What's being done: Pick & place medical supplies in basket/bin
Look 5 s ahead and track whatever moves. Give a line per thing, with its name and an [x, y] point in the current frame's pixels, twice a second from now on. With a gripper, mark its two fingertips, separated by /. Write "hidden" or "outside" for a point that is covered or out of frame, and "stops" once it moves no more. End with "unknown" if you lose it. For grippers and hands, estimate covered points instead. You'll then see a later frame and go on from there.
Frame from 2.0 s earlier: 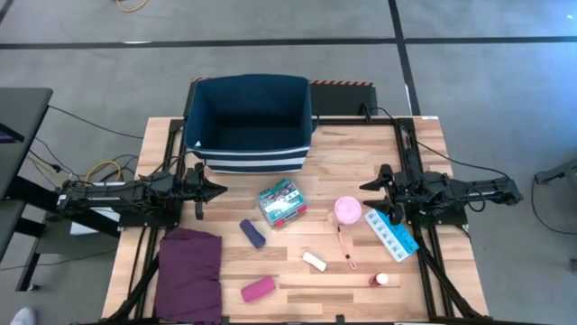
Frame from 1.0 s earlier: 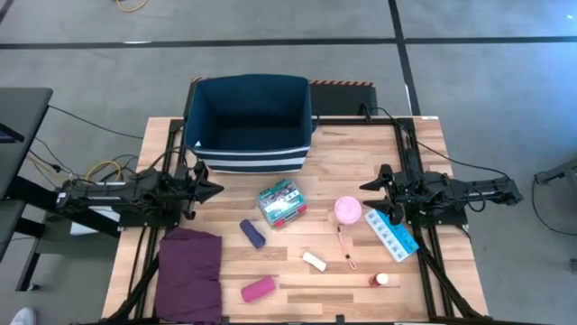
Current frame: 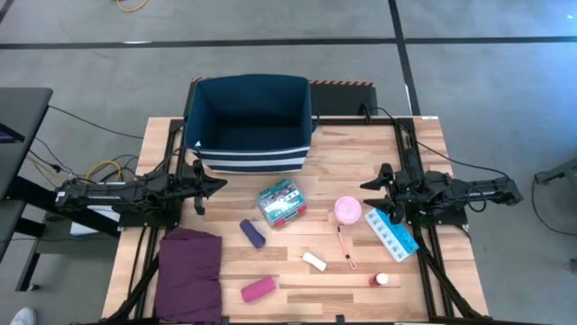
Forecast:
robot's left gripper: [228, 181]/[228, 181] [225, 170]/[225, 170] [219, 170]/[219, 170] [231, 173]/[231, 173] [262, 199]/[262, 199] [267, 226]/[266, 231] [264, 231]/[262, 241] [256, 235]/[254, 243] [255, 236]/[253, 241] [257, 240]/[257, 241] [258, 240]/[255, 248]
robot's right gripper: [364, 200]/[360, 186] [364, 190]/[363, 176] [363, 189]/[362, 176] [366, 185]/[365, 170] [369, 197]/[365, 182] stops

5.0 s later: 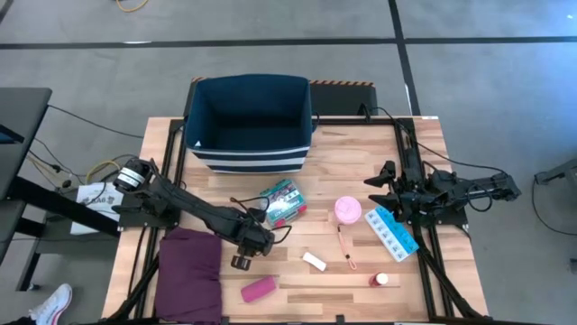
robot's left gripper: [258, 240]/[255, 248] [255, 227]/[249, 242] [252, 226]/[246, 240] [264, 230]/[262, 234] [273, 167]/[272, 171] [264, 102]/[267, 105] [262, 123]/[264, 126] [269, 140]/[272, 144] [269, 139]/[273, 145] [266, 122]/[271, 129] [261, 126]/[266, 136]

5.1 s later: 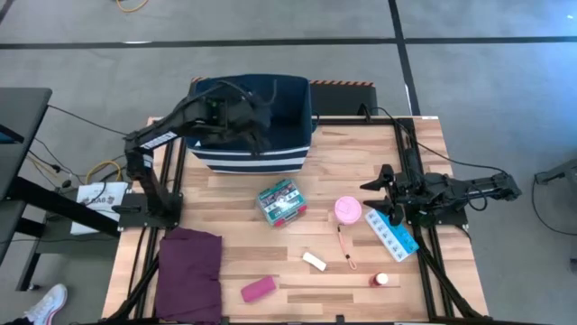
robot's left gripper: [253, 110]/[260, 120] [273, 125]/[279, 132] [279, 121]/[286, 128] [273, 124]/[282, 132] [272, 117]/[281, 127] [263, 193]/[268, 211] [254, 258]/[260, 273] [256, 280]/[262, 295] [262, 280]/[267, 294] [259, 280]/[262, 290] [280, 226]/[281, 237]

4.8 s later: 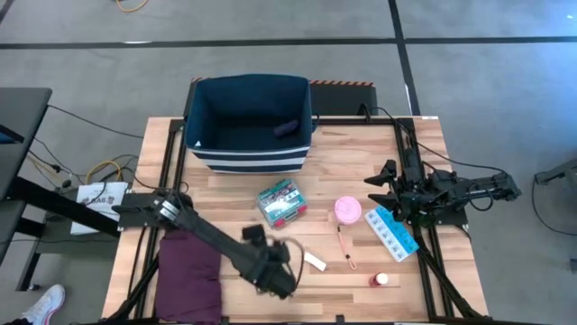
pink bandage roll: hidden [280, 172] [253, 127] [243, 116] [246, 126] [249, 137] [251, 141] [253, 142] stops
robot's left gripper: [260, 247]/[262, 257] [279, 158]/[284, 168] [249, 98]/[257, 105] [244, 120]/[251, 125] [245, 136]/[252, 140] [249, 145]/[256, 150] [254, 145]/[260, 150] [252, 143]/[258, 148] [250, 139]/[258, 147] [251, 139]/[261, 148] [259, 121]/[269, 131]

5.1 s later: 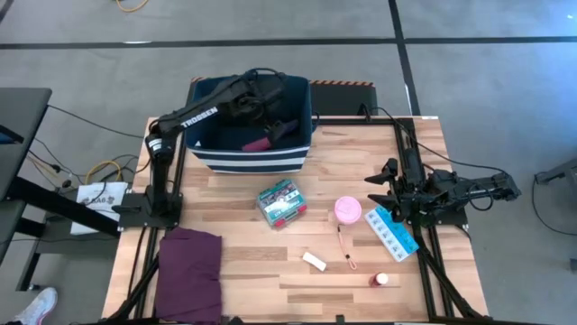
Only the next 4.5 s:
robot's left gripper: [261, 118]/[271, 127] [275, 130]/[278, 134] [292, 179]/[293, 182] [305, 207]/[306, 217] [321, 250]/[319, 260] [317, 260]/[315, 270] [314, 258]/[312, 268] [314, 251]/[312, 261] [312, 249]/[309, 259] [312, 254]/[312, 257]

